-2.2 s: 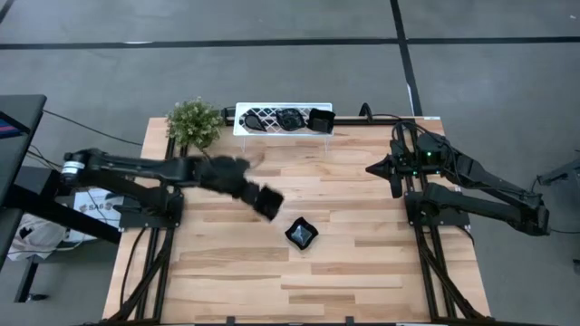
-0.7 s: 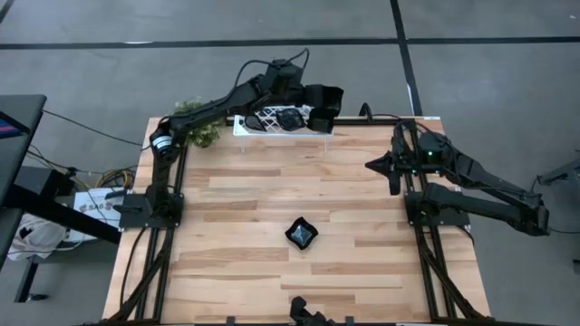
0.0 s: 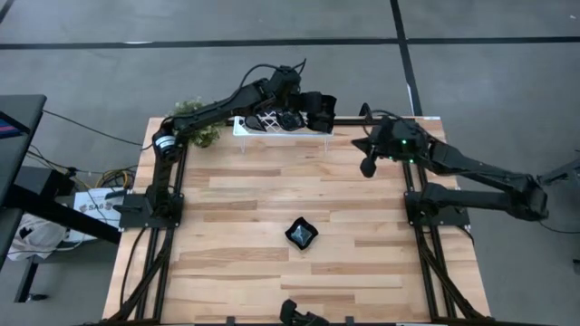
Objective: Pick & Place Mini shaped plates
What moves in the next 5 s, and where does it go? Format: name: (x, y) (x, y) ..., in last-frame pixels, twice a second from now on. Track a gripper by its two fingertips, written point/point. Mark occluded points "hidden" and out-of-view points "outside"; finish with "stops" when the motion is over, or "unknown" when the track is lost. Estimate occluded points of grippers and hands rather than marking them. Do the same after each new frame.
black square mini dish: (325, 108) (325, 110) (327, 113) (326, 118) (323, 121) stops
left gripper: (318, 110)/(320, 107) (318, 112)/(320, 110) (320, 115)/(322, 112) (318, 119)/(324, 114) (314, 116)/(321, 110) (290, 163)/(298, 157) (268, 176)/(272, 170) (246, 177)/(247, 171) (233, 177)/(231, 170) stops
right gripper: (351, 142)/(351, 140) (352, 143)/(352, 141) (352, 143)/(352, 141) (352, 143)/(352, 141) (352, 143)/(352, 141) (347, 174)/(347, 172) (333, 200)/(333, 198) (319, 223)/(317, 220) (306, 239)/(304, 235) stops

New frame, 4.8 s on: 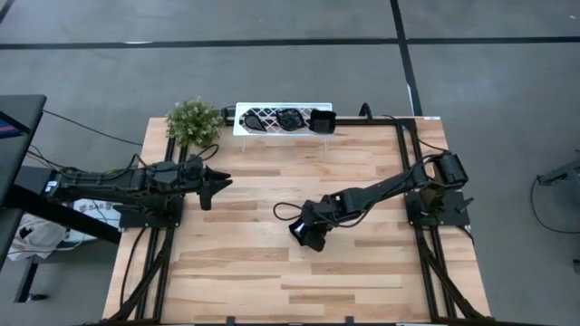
right gripper: (306, 239)/(303, 235) (306, 239)/(303, 234) (308, 238)/(303, 233) (311, 237)/(304, 232) (312, 237)/(305, 231) (313, 235)/(306, 230) stops

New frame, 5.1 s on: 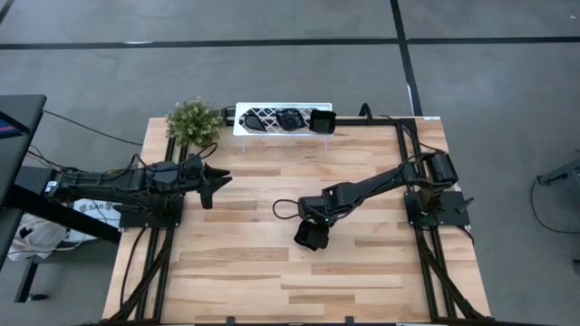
black square mini dish: (309, 235) (305, 225) (301, 215) (295, 185) (313, 114) (322, 108) (322, 111) (322, 114) (322, 117) stops
right gripper: (316, 238)/(313, 236) (312, 228)/(309, 227) (308, 219)/(305, 217) (303, 188)/(300, 187) (314, 120)/(313, 118) (321, 113)/(320, 110) (322, 116)/(321, 113) (322, 118)/(321, 116) (323, 121)/(321, 117) (326, 124)/(321, 118) (330, 125)/(324, 120)

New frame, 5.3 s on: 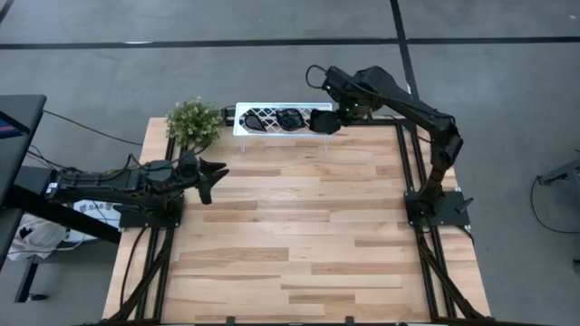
left gripper: (229, 170)/(227, 164) (225, 180)/(224, 173) (220, 189)/(221, 182) stops
right gripper: (332, 126)/(326, 120) (341, 149)/(338, 144) (350, 171)/(349, 168) (359, 180)/(359, 179) (363, 186)/(363, 184) (361, 192)/(361, 191) stops

